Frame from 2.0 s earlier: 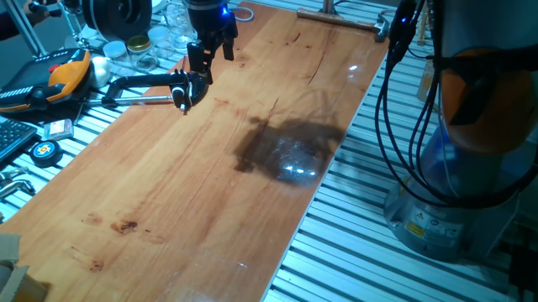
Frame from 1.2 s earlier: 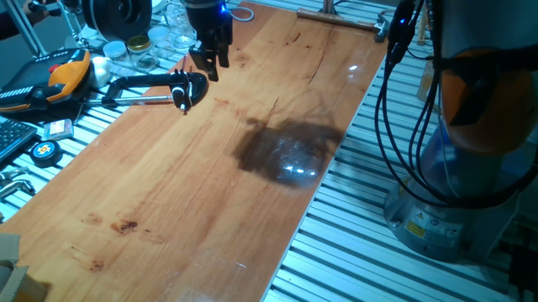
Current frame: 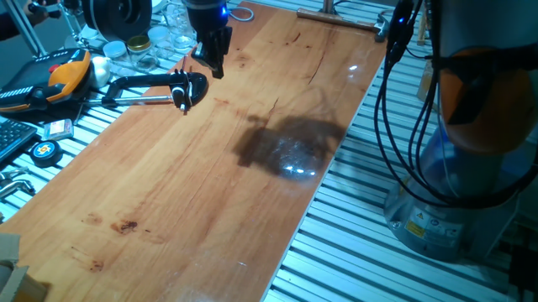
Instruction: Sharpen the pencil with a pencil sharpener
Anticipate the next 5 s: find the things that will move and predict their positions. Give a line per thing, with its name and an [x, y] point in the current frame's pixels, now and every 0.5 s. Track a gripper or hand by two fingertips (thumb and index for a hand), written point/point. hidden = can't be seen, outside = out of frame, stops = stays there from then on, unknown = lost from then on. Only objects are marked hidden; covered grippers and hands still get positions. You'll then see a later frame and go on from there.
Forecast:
gripper: [218, 75]/[218, 75] [216, 81]/[216, 81] [213, 83]/[213, 83] [204, 83]/[204, 83] [199, 84]/[199, 84] [198, 86]/[198, 86] [199, 86]/[199, 86] [199, 86]/[199, 86] [195, 88]/[195, 88] [188, 94]/[188, 94] [187, 101]/[187, 101]

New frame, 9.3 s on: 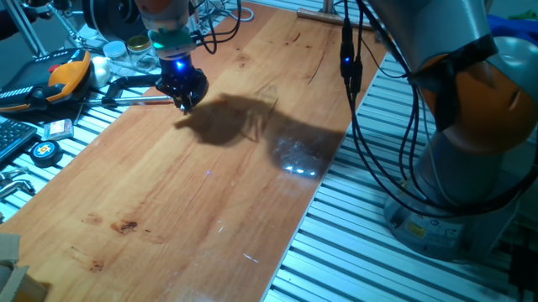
gripper: [183, 103]/[183, 103] [179, 102]/[179, 102] [177, 102]/[177, 102] [177, 102]/[177, 102] [177, 101]/[177, 101] [177, 102]/[177, 102] [177, 102]/[177, 102] [177, 103]/[177, 103] [177, 104]/[177, 104] [173, 105]/[180, 104] [172, 105]/[183, 103]

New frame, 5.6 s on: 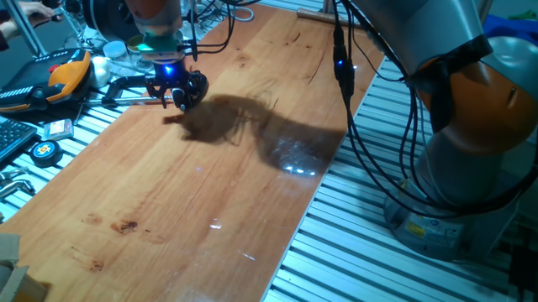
gripper: [167, 105]/[188, 104] [167, 106]/[190, 105] [171, 108]/[188, 107] [171, 109]/[189, 109] [171, 110]/[189, 110] [175, 111]/[185, 111] [174, 111]/[184, 111] [173, 112]/[181, 112] [174, 112]/[178, 112] stops

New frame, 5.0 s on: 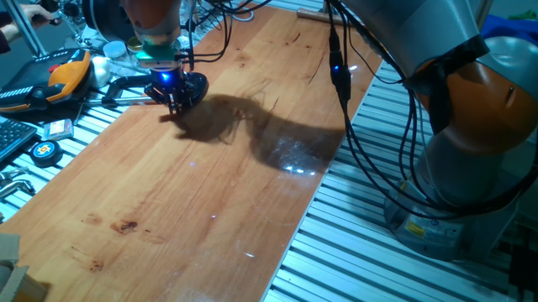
human hand: [52, 21]/[57, 15] [50, 20]/[55, 14] [48, 19]/[53, 13] [46, 18]/[51, 12] [44, 17]/[49, 11] [43, 16]/[48, 10] [42, 15]/[47, 9] [42, 14]/[47, 7] stops
gripper: [172, 111]/[175, 111] [170, 110]/[173, 109] [168, 108]/[172, 108] [166, 107]/[170, 107] [164, 105]/[168, 105] [163, 103]/[167, 103] [163, 101]/[167, 101] [163, 98]/[167, 98] [163, 96]/[166, 96] [163, 94]/[167, 94] [166, 93]/[169, 93]

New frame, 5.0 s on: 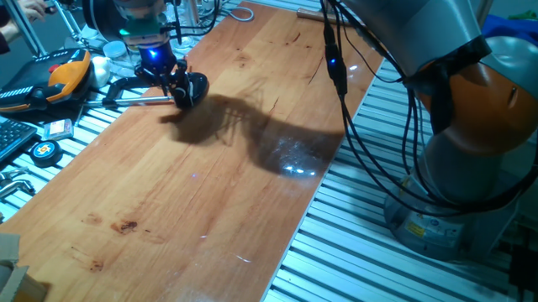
human hand: [44, 12]/[49, 4] [45, 11]/[50, 4] [46, 10]/[51, 3] [48, 9]/[53, 2] [50, 9]/[54, 2] [51, 9]/[56, 2] [53, 9]/[58, 3] [55, 11]/[60, 4] [56, 13]/[62, 7] [57, 16]/[63, 9] [57, 18]/[64, 12]
gripper: [166, 93]/[170, 92] [169, 92]/[173, 92] [170, 90]/[174, 90] [174, 89]/[178, 89] [178, 89]/[182, 88] [178, 89]/[186, 88] [175, 90]/[193, 88] [177, 92]/[195, 90] [181, 96]/[195, 95] [183, 99]/[193, 98] [182, 103]/[192, 102]

